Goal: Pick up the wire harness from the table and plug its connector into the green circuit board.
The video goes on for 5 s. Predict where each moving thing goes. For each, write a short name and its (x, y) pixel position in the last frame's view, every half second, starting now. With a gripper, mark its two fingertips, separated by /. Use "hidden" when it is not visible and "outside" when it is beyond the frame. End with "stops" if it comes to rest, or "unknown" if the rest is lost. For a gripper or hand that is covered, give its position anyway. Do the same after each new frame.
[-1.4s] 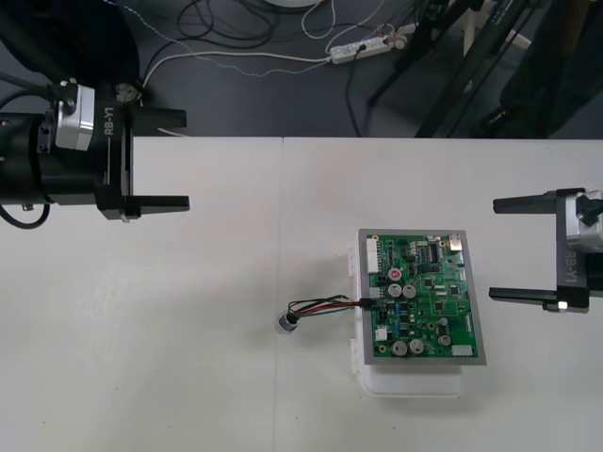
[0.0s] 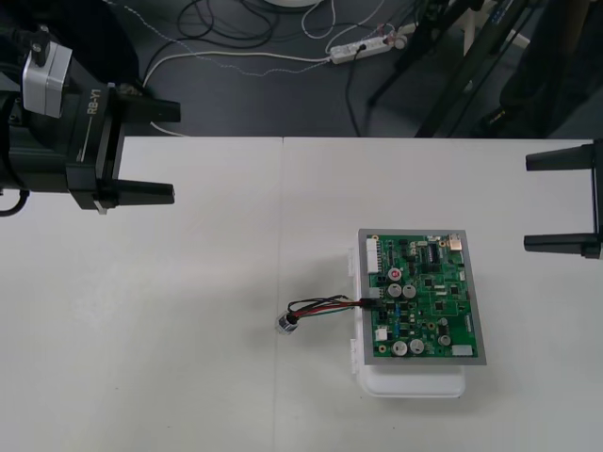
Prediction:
left gripper: (180, 112)/(173, 194) (163, 95)/(161, 183) (154, 85)/(154, 176) stops
right gripper: (527, 163)/(525, 243) (536, 143)/(536, 219) (539, 129)/(542, 202) (535, 126)/(540, 208) (530, 133)/(538, 218) (529, 139)/(538, 223) stops

